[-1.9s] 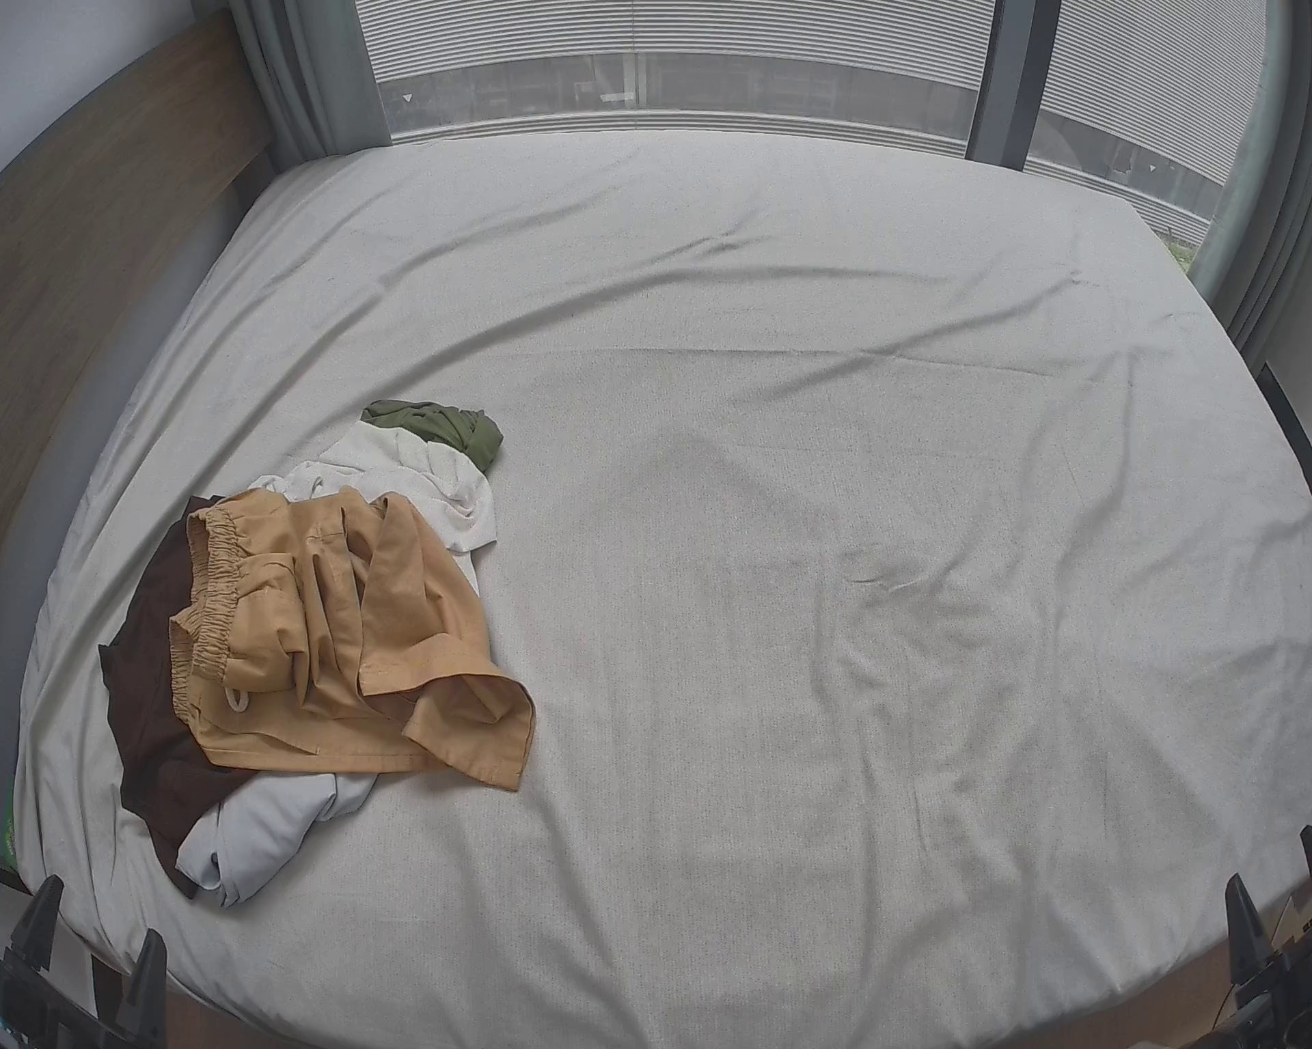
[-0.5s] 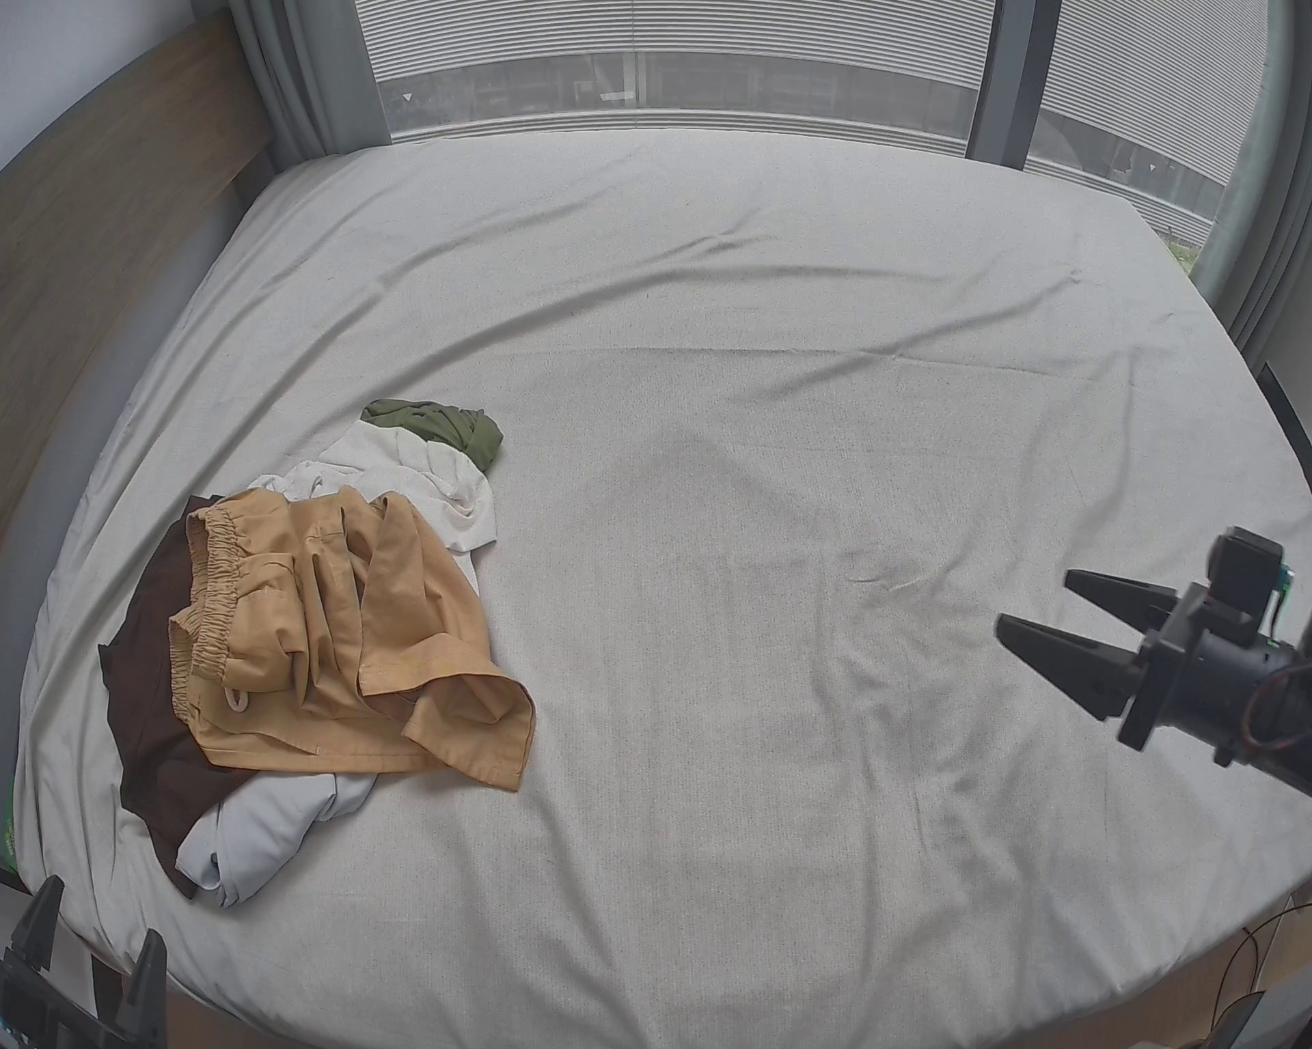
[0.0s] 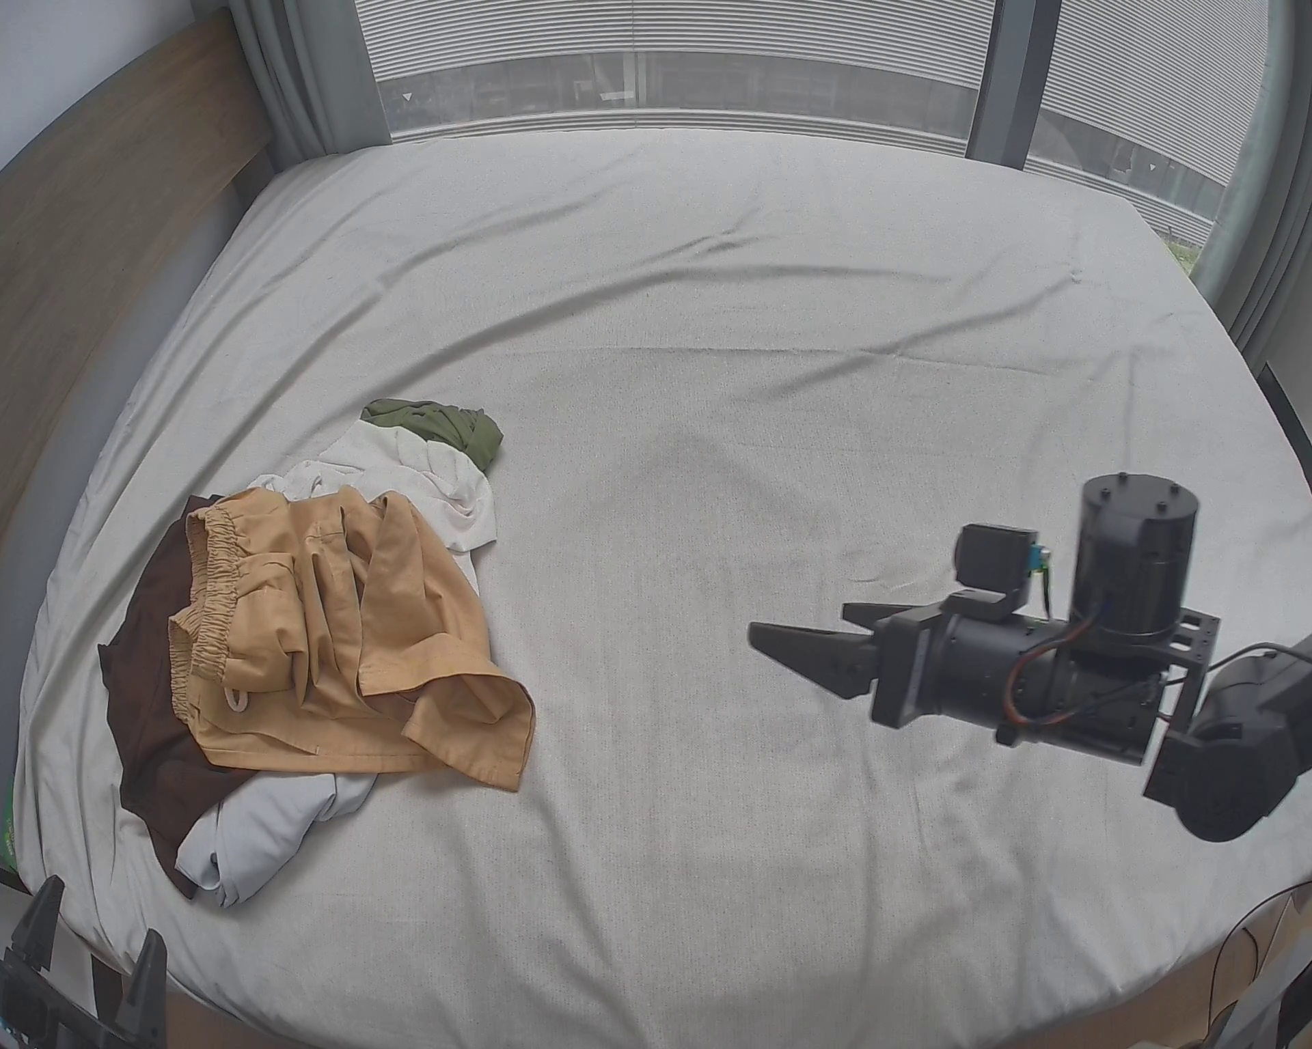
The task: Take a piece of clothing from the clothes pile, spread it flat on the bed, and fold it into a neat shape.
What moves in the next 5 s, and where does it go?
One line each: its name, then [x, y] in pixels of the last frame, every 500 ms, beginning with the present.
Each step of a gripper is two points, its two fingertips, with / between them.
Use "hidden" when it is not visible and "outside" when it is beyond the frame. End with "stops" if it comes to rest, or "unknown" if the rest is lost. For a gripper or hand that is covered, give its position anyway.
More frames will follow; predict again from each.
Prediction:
tan drawstring shorts: [336, 647] [336, 647] [336, 647] [336, 647] [336, 647] [336, 647] [338, 649] [350, 658] [371, 679] [423, 704] [490, 729]
robot's right gripper: [740, 626]/[834, 606] [599, 675]/[703, 653] [515, 715]/[619, 694] [464, 746]/[568, 736] [442, 744]/[543, 750] [483, 755]/[489, 756] [523, 767]/[529, 767] [582, 777]/[588, 777] [640, 791]/[646, 791] [711, 822]/[717, 822] [797, 831]/[802, 831]

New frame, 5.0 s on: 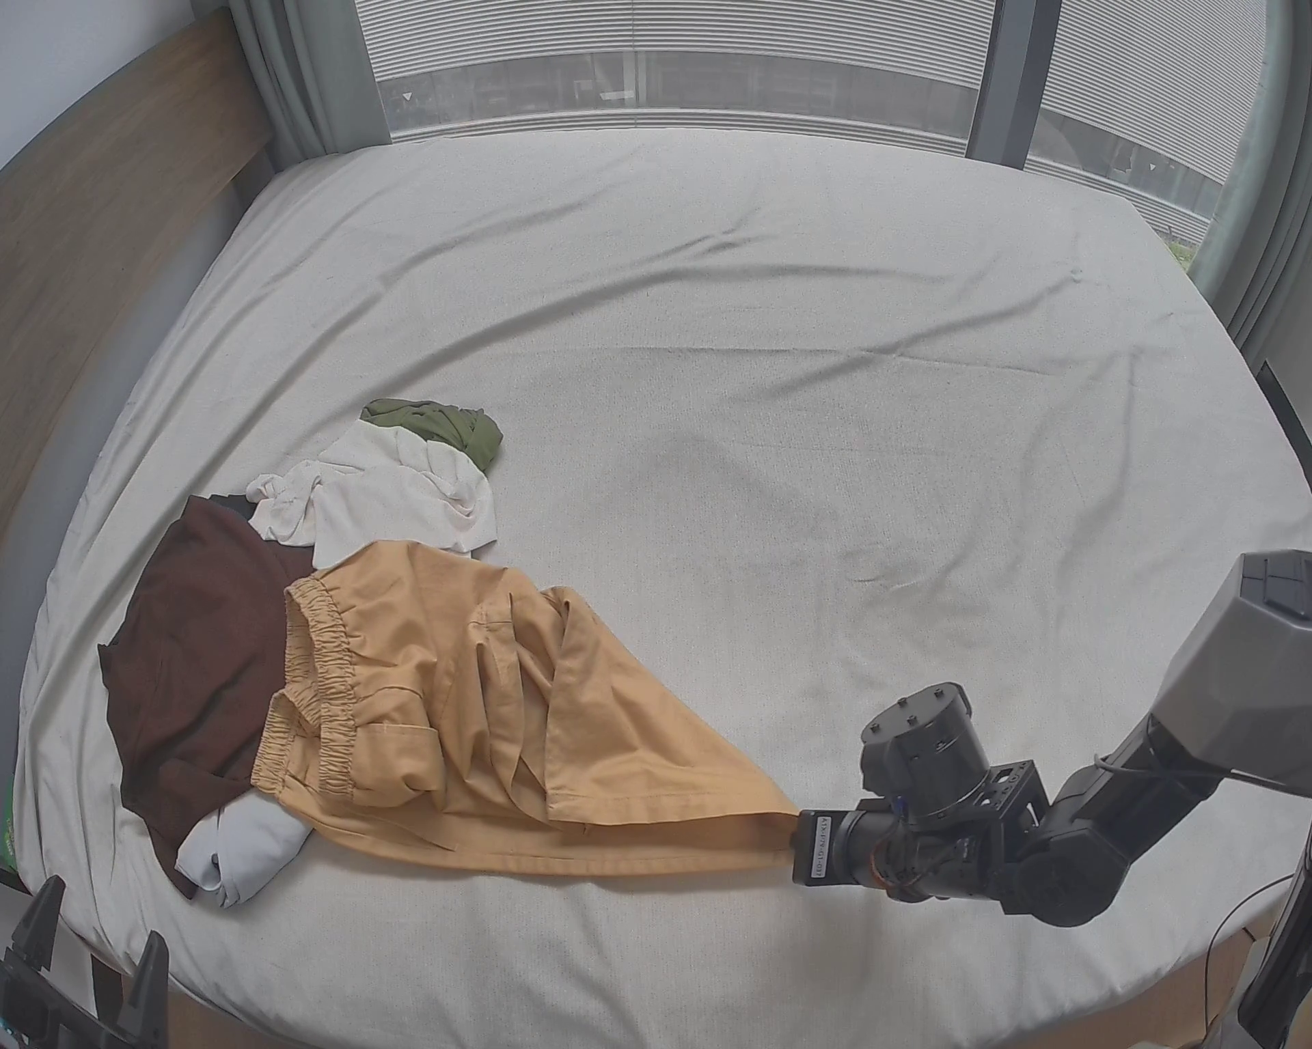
tan drawstring shorts: [490, 729] [551, 750] [605, 764] [652, 781] [668, 789] stops
robot's left gripper: [61, 877]/[154, 933] [61, 877]/[154, 933] [61, 877]/[155, 934] [61, 877]/[155, 934] [61, 877]/[155, 934] [61, 877]/[156, 934] [63, 877]/[158, 937] [63, 877]/[159, 938] [4, 806]/[85, 877] [173, 751]/[226, 804] [332, 724]/[403, 732]
robot's right gripper: [797, 831]/[802, 831] [871, 836]/[876, 836] [923, 829]/[927, 829] [965, 845]/[969, 845] [977, 855]/[982, 855] [926, 780]/[1005, 778] [797, 719]/[872, 693] [705, 756]/[776, 728] [656, 766]/[733, 740] [638, 745]/[716, 725] [636, 734]/[715, 719]

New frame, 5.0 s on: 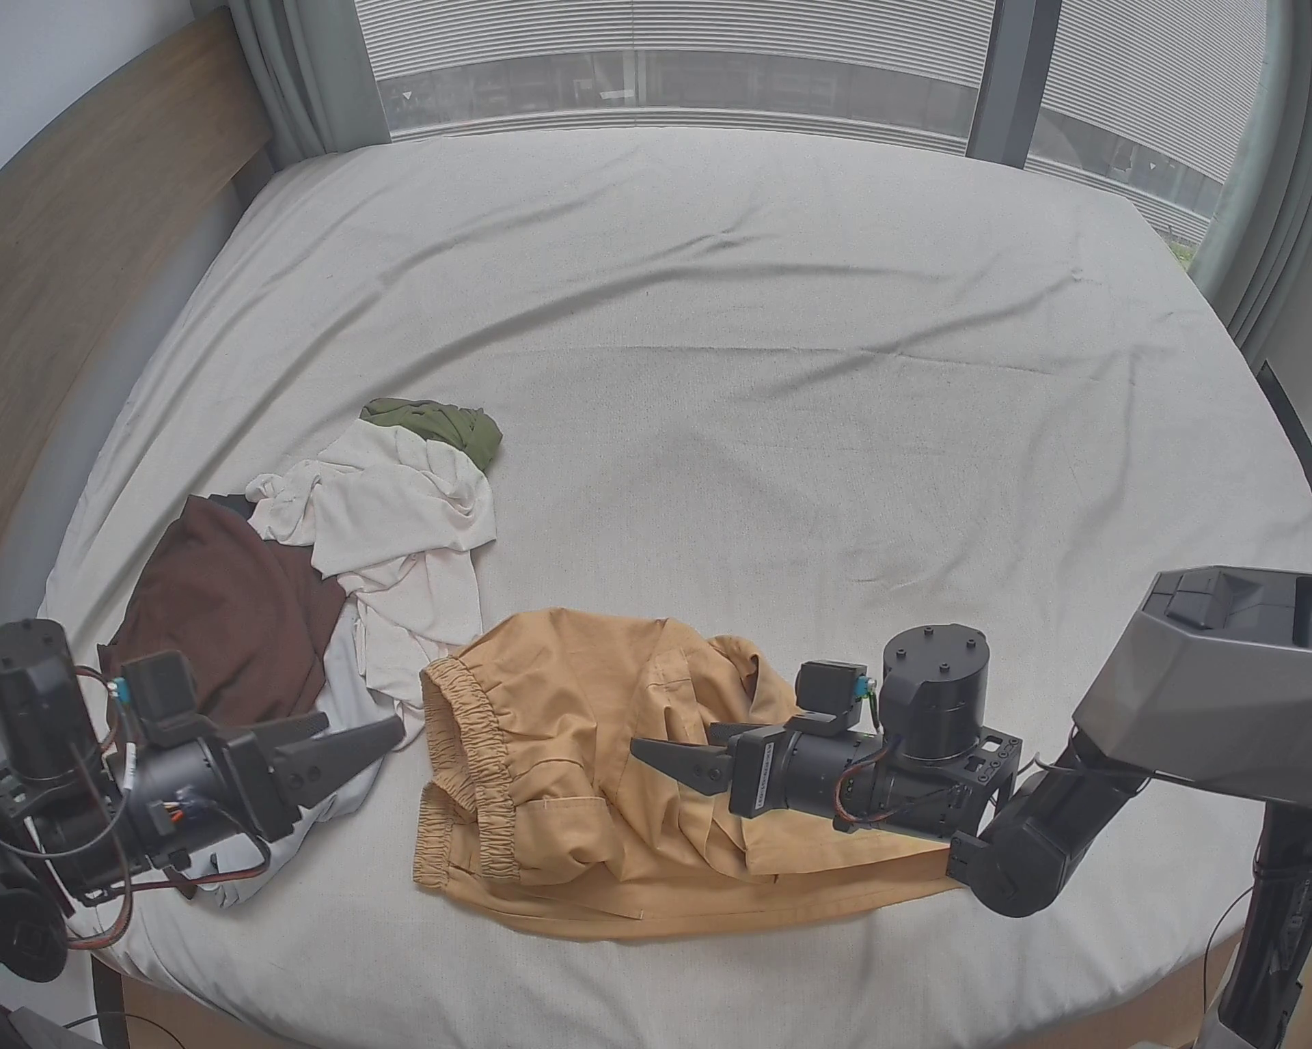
robot's left gripper: [332, 724]/[403, 732] [388, 765]/[458, 765] [464, 766]/[527, 753] [504, 775]/[563, 756] [524, 756]/[527, 755] [460, 693]/[463, 692] [465, 721]/[468, 721] [488, 744]/[491, 743] stops
robot's right gripper: [636, 734]/[715, 719] [643, 713]/[723, 704] [652, 702]/[731, 696] [653, 701]/[732, 695] [653, 701]/[731, 695] [643, 688]/[721, 688] [635, 659]/[705, 680] [612, 658]/[684, 678] [588, 678]/[665, 686] [566, 664]/[643, 676] [605, 669]/[625, 672]

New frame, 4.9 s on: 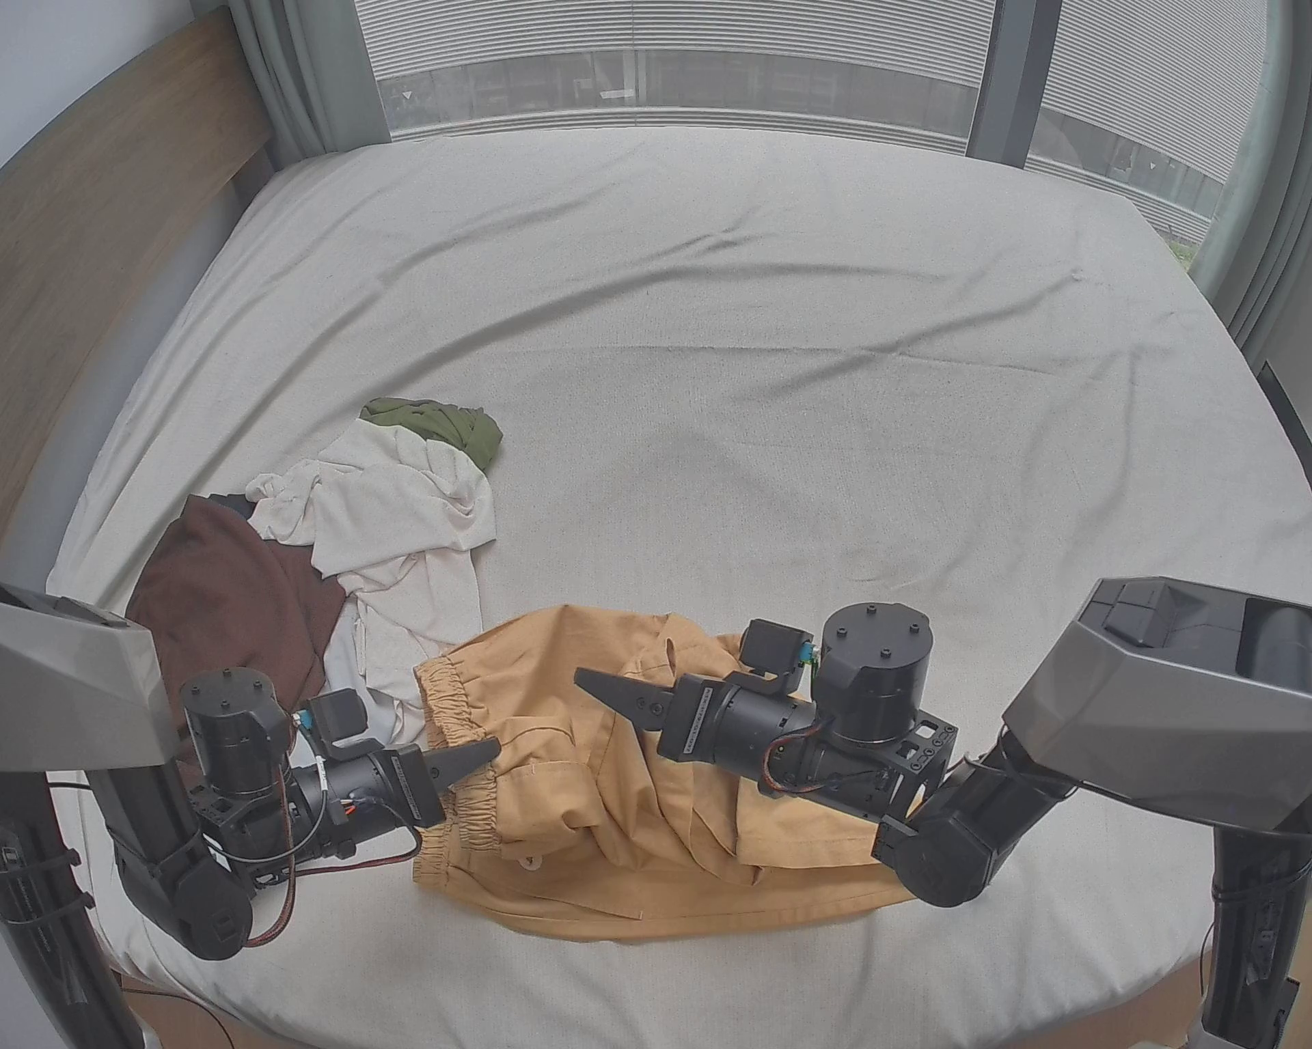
robot's left gripper: [493, 744]/[496, 744] [494, 748]/[498, 748] [495, 740]/[499, 740] [491, 716]/[494, 716] [492, 714]/[496, 713] [492, 713]/[496, 713] [487, 701]/[491, 701] stops
robot's right gripper: [587, 666]/[639, 674] [635, 659]/[638, 660] [702, 683]/[705, 683] [821, 742]/[823, 742] [820, 779]/[823, 779] [818, 781]/[824, 780] [754, 727]/[813, 730] [697, 733]/[764, 735] [685, 718]/[709, 720] [728, 716]/[731, 716] [830, 689]/[832, 690]

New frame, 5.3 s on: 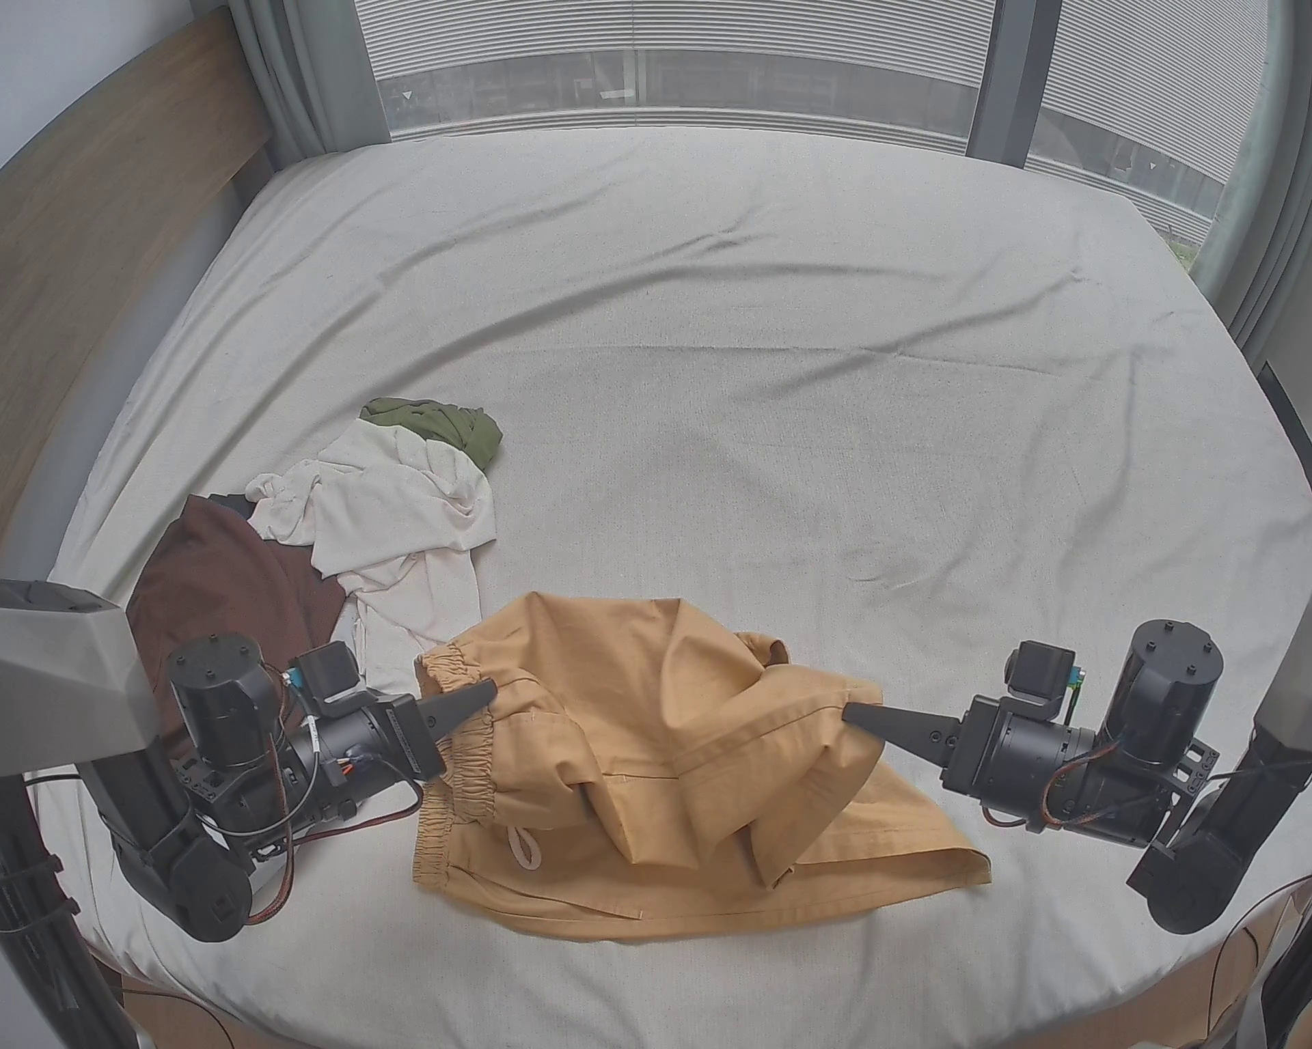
tan drawstring shorts: [664, 774] [662, 776] [660, 779] [660, 779] [660, 779] [661, 778] [668, 765] [679, 738] [685, 715] [699, 697] [707, 686]
robot's left gripper: [488, 685]/[492, 685] [493, 683]/[497, 682] [502, 680]/[506, 680] [503, 680]/[507, 680] [503, 681]/[507, 681] [501, 680]/[505, 679] [490, 642]/[494, 641] [458, 539]/[461, 537] [436, 481]/[438, 478] [438, 486]/[440, 483] [426, 487]/[429, 485]
robot's right gripper: [851, 703]/[852, 704] [832, 693]/[843, 706] [739, 677]/[766, 698] [636, 680]/[691, 698] [600, 682]/[665, 693] [630, 683]/[633, 683] [768, 625]/[770, 626] [937, 564]/[937, 565] [984, 572]/[984, 574] [1024, 516]/[1024, 518] [1052, 478]/[1051, 480]

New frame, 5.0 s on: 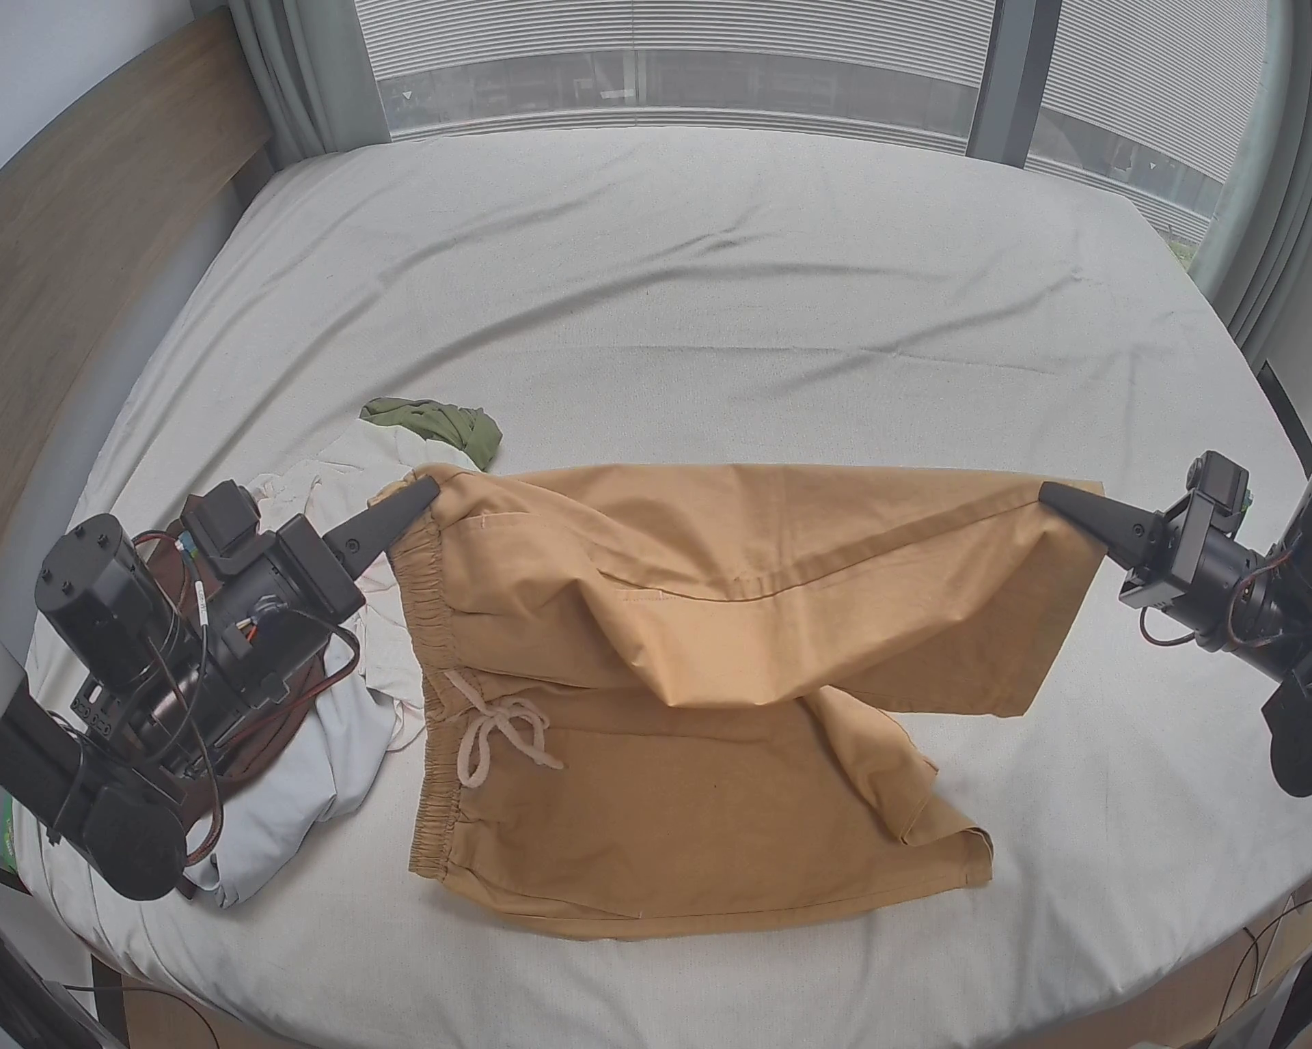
tan drawstring shorts: [707, 686] [715, 674] [724, 667] [723, 664] [720, 655] [718, 645] [715, 638] [709, 638] [701, 642] [693, 655] [691, 672]
robot's left gripper: [426, 487]/[429, 485] [416, 497]/[419, 495] [413, 530]/[415, 529] [399, 542]/[401, 542] [398, 535]/[400, 535] [386, 473]/[389, 471] [409, 450]/[413, 448] [437, 451]/[440, 449] [437, 434]/[440, 432] [416, 463]/[467, 418] [402, 515]/[454, 475]
robot's right gripper: [1052, 478]/[1051, 480] [1088, 441]/[1087, 443] [1109, 426]/[1108, 428] [1118, 420]/[1117, 422] [1114, 428]/[1113, 430] [1113, 399]/[1112, 402] [1067, 381]/[1066, 383] [1010, 393]/[1010, 395] [977, 398]/[977, 400] [973, 414]/[983, 452] [995, 531]/[1008, 561]

